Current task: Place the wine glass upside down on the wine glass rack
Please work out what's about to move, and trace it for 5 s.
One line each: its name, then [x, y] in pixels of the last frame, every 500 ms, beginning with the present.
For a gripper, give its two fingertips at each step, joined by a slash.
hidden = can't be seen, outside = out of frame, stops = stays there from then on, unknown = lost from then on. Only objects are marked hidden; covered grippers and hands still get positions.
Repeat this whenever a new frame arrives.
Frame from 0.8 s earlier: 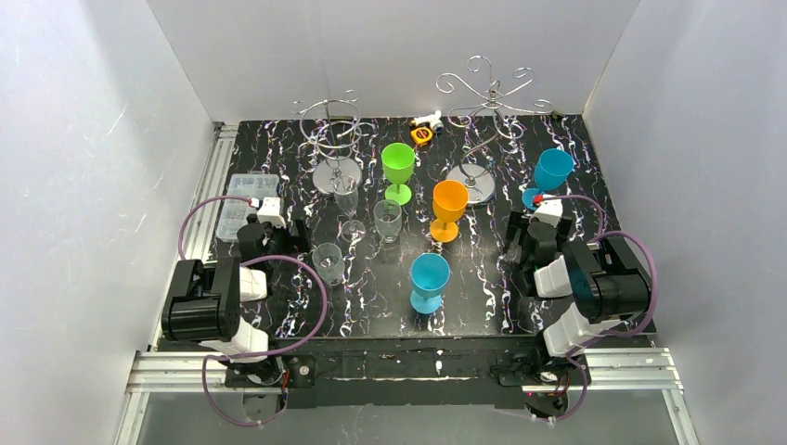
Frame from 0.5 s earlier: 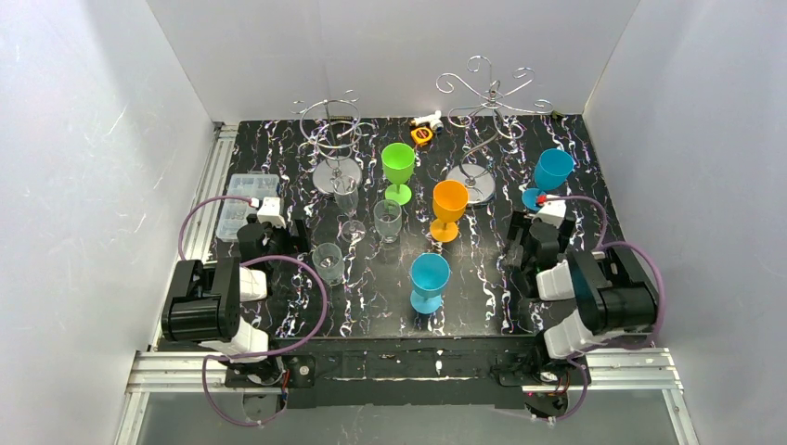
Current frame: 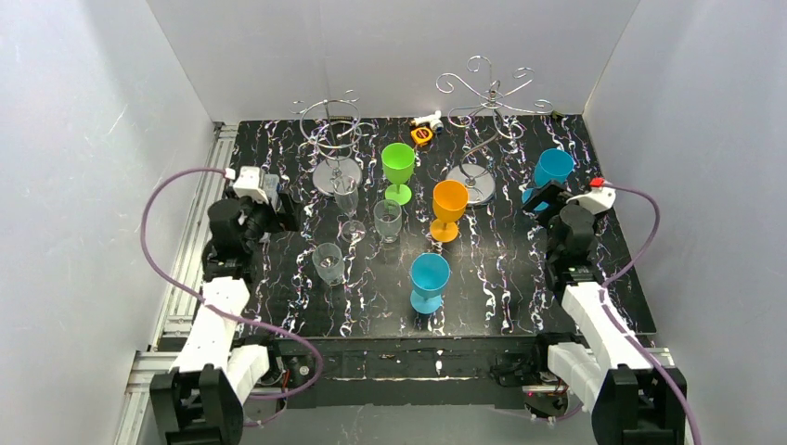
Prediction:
silver scrollwork glass rack: [487, 133] [487, 133] [489, 134] [502, 145] [515, 155] [522, 161] [523, 155] [521, 163] stops
blue wine glass: [548, 177] [548, 177] [551, 178] [575, 186] [600, 194] [615, 198] stops
robot's left gripper: [266, 201]/[300, 199] [248, 212]/[286, 206] [244, 219]/[283, 213] [246, 219]/[285, 212] [248, 216]/[287, 211] [246, 217]/[285, 213] [246, 219]/[286, 216] [249, 222]/[288, 219] stops
robot's right gripper: [537, 188]/[567, 206] [524, 139]/[557, 152] [511, 112]/[537, 125] [509, 117]/[525, 128] [504, 124]/[510, 129] [508, 136]/[509, 136] [513, 144]/[513, 144] [529, 138]/[529, 139] [542, 164]/[542, 164] [551, 167]/[553, 195] [549, 180]/[574, 203]

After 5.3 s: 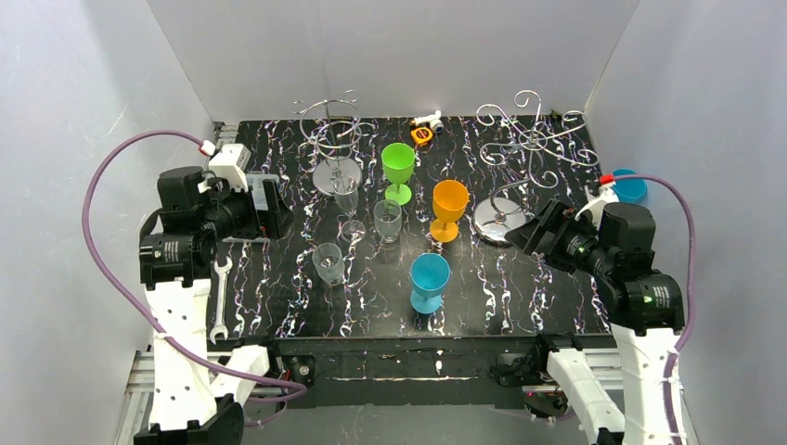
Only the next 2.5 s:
blue wine glass: [429, 282] [429, 282] [429, 282] [429, 282] [424, 283] [390, 243]
robot's left gripper: [254, 219]/[292, 216] [254, 209]/[292, 206] [254, 209]/[292, 206] [259, 217]/[296, 215] [270, 228]/[305, 231] [294, 229]/[320, 229]
robot's right gripper: [507, 233]/[534, 246] [477, 231]/[507, 238] [423, 259]/[452, 252] [438, 269]/[453, 265] [445, 263]/[445, 263] [420, 213]/[420, 213]

